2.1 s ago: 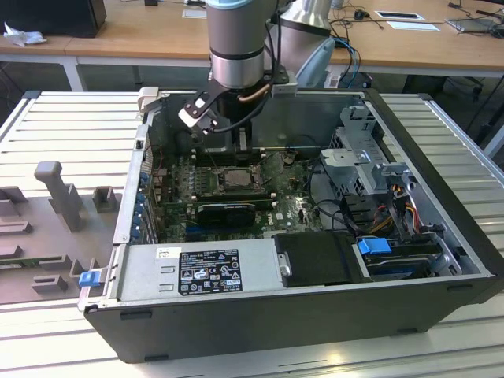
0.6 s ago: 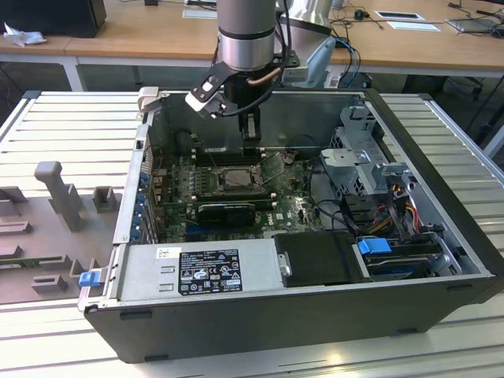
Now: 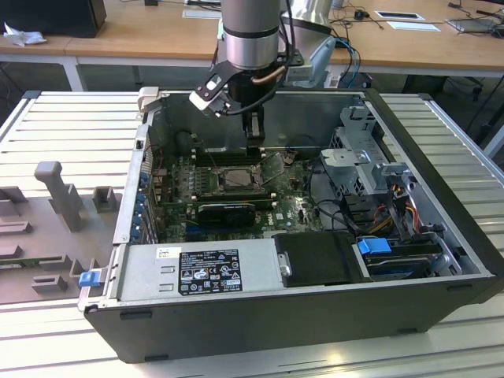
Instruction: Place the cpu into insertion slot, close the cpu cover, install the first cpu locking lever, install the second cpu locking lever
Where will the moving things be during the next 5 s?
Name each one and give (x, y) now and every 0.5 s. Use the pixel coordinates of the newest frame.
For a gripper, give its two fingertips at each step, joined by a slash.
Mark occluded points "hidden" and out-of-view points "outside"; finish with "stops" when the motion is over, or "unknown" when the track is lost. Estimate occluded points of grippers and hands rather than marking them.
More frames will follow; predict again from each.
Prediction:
gripper: (252, 156)/(252, 155) (265, 156)/(265, 155) (277, 156)/(277, 156) (283, 158)/(283, 158) (286, 159)/(286, 159) (289, 159)/(289, 159) (292, 160)/(292, 160) (294, 162)/(294, 162) (294, 164)/(294, 164) (290, 163)/(290, 163) (286, 163)/(286, 163)

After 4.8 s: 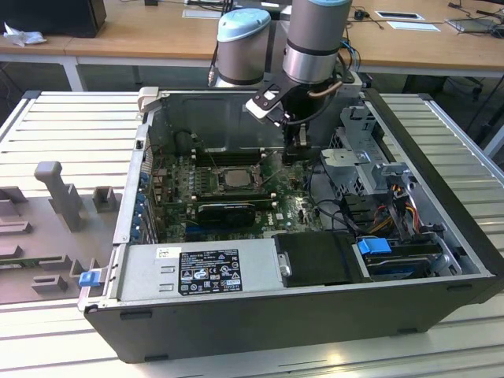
metal CPU socket cover: (269, 166) (266, 165) (264, 164) (262, 164) (261, 164) (260, 164) (259, 164) (258, 164) (256, 164) (255, 164) (247, 169)
gripper: (288, 163)/(288, 163) (285, 163)/(285, 163) (283, 163)/(283, 163) (281, 163)/(281, 163) (279, 163)/(279, 163) (278, 163)/(278, 163) (276, 163)/(276, 163) (274, 163)/(274, 163) (272, 163)/(272, 163) (268, 164)/(268, 164) (266, 164)/(266, 164)

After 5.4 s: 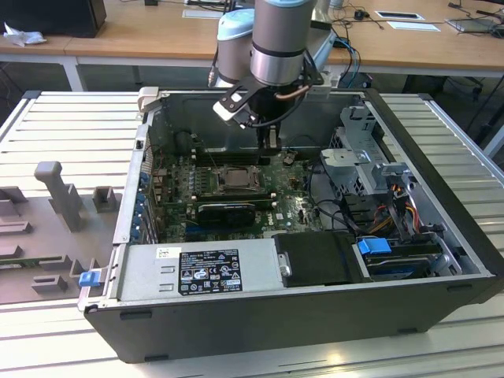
gripper: (264, 165)/(263, 165) (261, 166)/(261, 166) (259, 170)/(259, 170) (249, 172)/(249, 171) (241, 172)/(241, 172) (239, 172)/(239, 172) (239, 172)/(238, 172) (239, 171)/(239, 171) (239, 170)/(239, 170) (239, 168)/(239, 167) (239, 166)/(239, 165)

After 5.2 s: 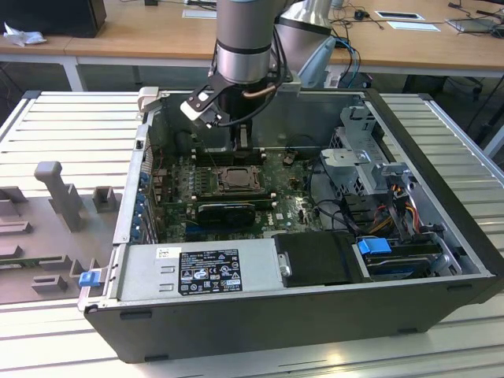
gripper: (239, 165)/(239, 165) (239, 156)/(239, 156) (240, 150)/(240, 150) stops

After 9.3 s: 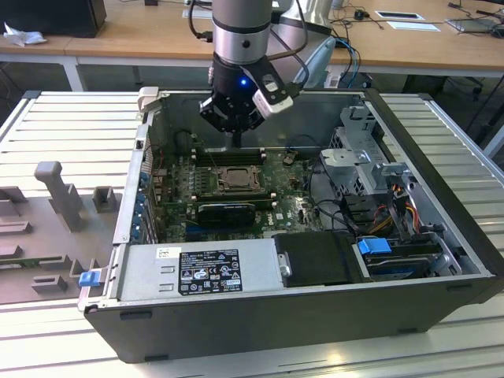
gripper: (237, 146)/(236, 146) (232, 147)/(231, 147) (227, 147)/(227, 147) (223, 148)/(223, 148) (211, 150)/(211, 150) (201, 152)/(200, 152) stops

